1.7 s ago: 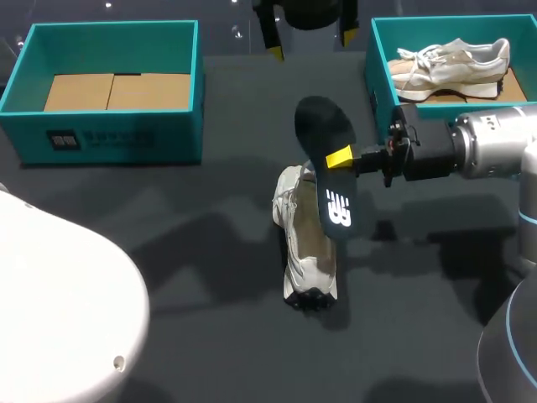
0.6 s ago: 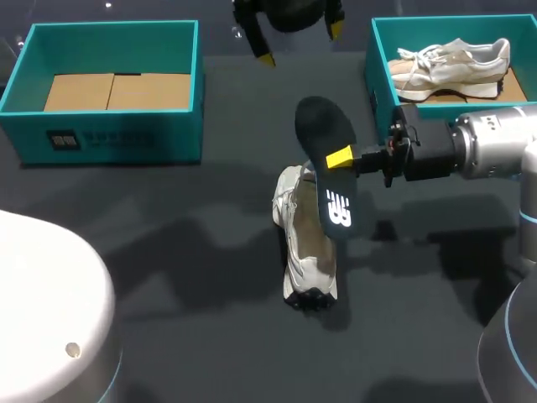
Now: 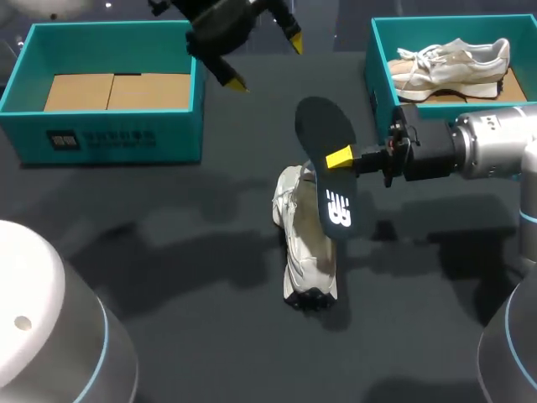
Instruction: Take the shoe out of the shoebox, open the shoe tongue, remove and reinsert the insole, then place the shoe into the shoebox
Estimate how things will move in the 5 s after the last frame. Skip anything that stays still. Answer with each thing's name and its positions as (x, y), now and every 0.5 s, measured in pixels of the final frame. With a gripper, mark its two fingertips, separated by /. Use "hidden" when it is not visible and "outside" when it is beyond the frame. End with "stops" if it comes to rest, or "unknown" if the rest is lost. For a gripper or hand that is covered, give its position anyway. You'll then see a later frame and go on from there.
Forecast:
black insole: (327, 165) (327, 165) (327, 165) (327, 164) (318, 161) (308, 161) (303, 164) (300, 166) (297, 167) (291, 166) (275, 172)
robot's left gripper: (294, 55)/(248, 88) (275, 60)/(238, 101) (259, 60)/(232, 106) (246, 65)/(228, 113) (256, 100)/(242, 146) (275, 125)/(269, 157) (289, 137)/(286, 157) (295, 142)/(292, 159) (297, 147)/(295, 156) (295, 149)/(294, 151) (275, 150)/(275, 153)
robot's right gripper: (326, 164)/(326, 166) (326, 164)/(326, 166) (326, 164)/(326, 166) (326, 164)/(326, 166) (316, 157)/(316, 159) (303, 155)/(303, 157) (297, 159)/(297, 162) (295, 160)/(294, 163) (292, 162)/(292, 164) (296, 161)/(295, 168) (337, 159)/(338, 185)

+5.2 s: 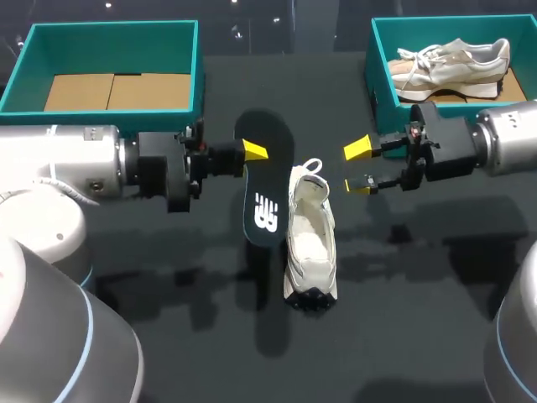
black insole: (265, 176) (253, 185) (263, 190) (273, 200) (277, 226) (281, 252) (291, 273) (302, 267) (307, 259) (310, 258) (312, 258)
robot's left gripper: (266, 157)/(266, 160) (254, 166)/(254, 169) (262, 169)/(261, 172) (272, 179)/(272, 182) (280, 214)/(279, 217) (280, 224)/(279, 228) (293, 258)/(292, 261) (306, 252)/(305, 255) (309, 246)/(309, 249) (312, 245)/(312, 248) (316, 248)/(315, 252)
robot's right gripper: (344, 157)/(345, 185) (350, 183)/(355, 192) (358, 191)/(362, 183) (373, 216)/(373, 187) (370, 232)/(364, 190) (374, 243)/(365, 197) (373, 258)/(364, 214) (363, 258)/(355, 215) (347, 266)/(342, 225) (343, 270)/(340, 230) (343, 277)/(340, 236)

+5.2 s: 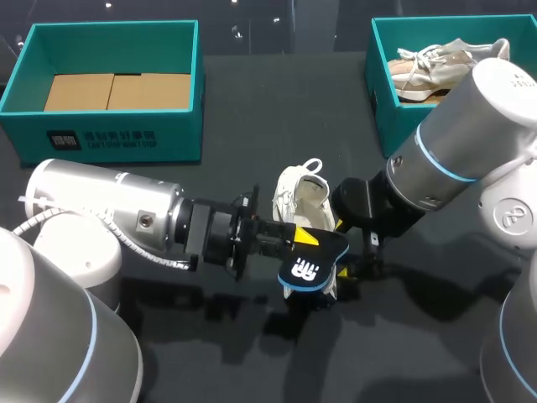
black insole: (313, 259) (314, 254) (314, 250) (314, 247) (312, 245) (310, 243) (310, 240) (311, 237) (310, 240) (310, 238) (310, 234)
robot's left gripper: (317, 248)/(316, 251) (318, 243)/(318, 247) (320, 243)/(320, 246) (320, 246)/(319, 249) (312, 246)/(312, 249) (310, 243)/(310, 246) (312, 238)/(312, 241) (311, 236)/(312, 239) (314, 231)/(314, 243) (323, 233)/(323, 242) (319, 236)/(319, 239)

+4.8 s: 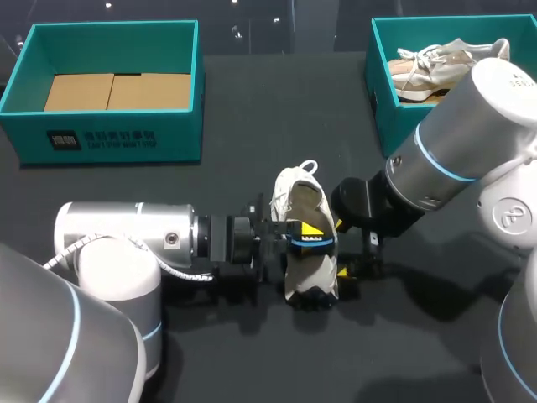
robot's left gripper: (322, 237)/(321, 240) (318, 236)/(318, 239) (322, 229)/(323, 240) (322, 243)/(322, 246) (322, 240)/(322, 243) (323, 235)/(323, 251) (319, 247)/(319, 250) (323, 235)/(322, 248) (316, 248)/(315, 251) (323, 240)/(320, 254) (318, 232)/(313, 252)
robot's right gripper: (342, 278)/(339, 237) (342, 278)/(339, 237) (342, 278)/(339, 237) (341, 278)/(339, 237) (341, 278)/(338, 237) (341, 278)/(338, 237) (341, 278)/(338, 237) (341, 278)/(338, 237) (341, 278)/(338, 237) (341, 278)/(338, 237) (351, 271)/(349, 230)

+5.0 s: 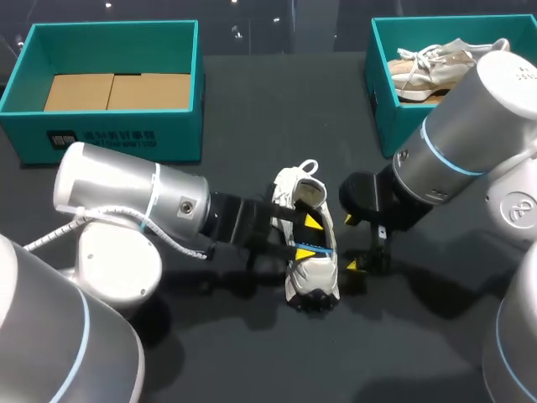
robot's left gripper: (318, 232)/(313, 252) (293, 233)/(284, 252) (258, 229)/(249, 240) (222, 217)/(222, 218) (225, 212)/(225, 212) (240, 198)/(240, 198) (262, 201)/(262, 201) (282, 221)/(282, 221) (294, 236)/(294, 236) (299, 247)/(299, 247) (302, 260)/(302, 260)
robot's right gripper: (351, 271)/(349, 230) (382, 261)/(379, 221) (393, 259)/(390, 218) (421, 254)/(418, 214) (436, 257)/(433, 215) stops

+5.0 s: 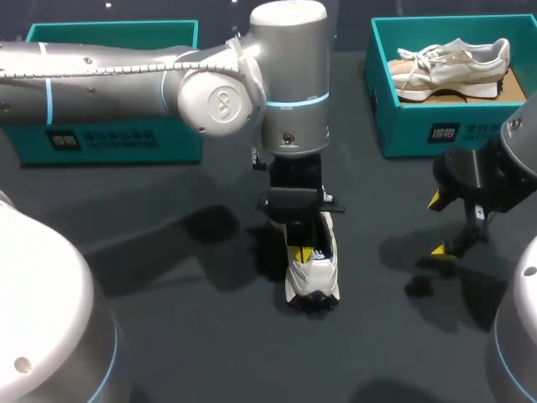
robot's left gripper: (302, 260)/(302, 260) (312, 258)/(312, 258) (313, 276)/(313, 276) (316, 274)/(316, 274) (317, 277)/(317, 277) (312, 273)/(312, 273) (317, 265)/(317, 265) (314, 242)/(314, 242) (321, 235)/(305, 238) (330, 226)/(287, 233) (335, 219)/(289, 226)

